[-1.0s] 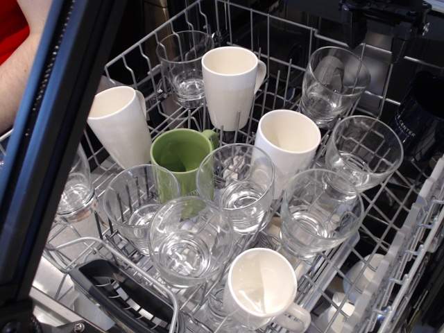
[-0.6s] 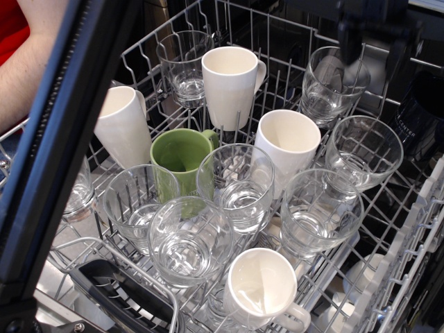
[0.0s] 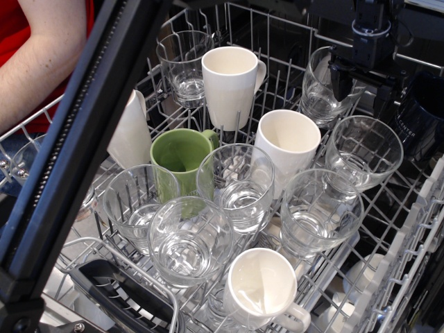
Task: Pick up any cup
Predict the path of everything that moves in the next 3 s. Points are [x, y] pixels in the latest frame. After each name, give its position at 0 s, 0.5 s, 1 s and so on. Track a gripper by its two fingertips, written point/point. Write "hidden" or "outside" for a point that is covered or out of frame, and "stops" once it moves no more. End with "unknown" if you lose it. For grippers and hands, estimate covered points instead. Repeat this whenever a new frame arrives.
clear drinking glass: [361, 157] [361, 157] [361, 157] [362, 156] [362, 151] [363, 148] [383, 137]
black robot gripper: [339, 101]/[378, 118] [338, 111]/[373, 129] [329, 129]/[364, 148] [324, 136]/[357, 153] [325, 134]/[354, 148] [325, 134]/[346, 139] [342, 124]/[358, 126]

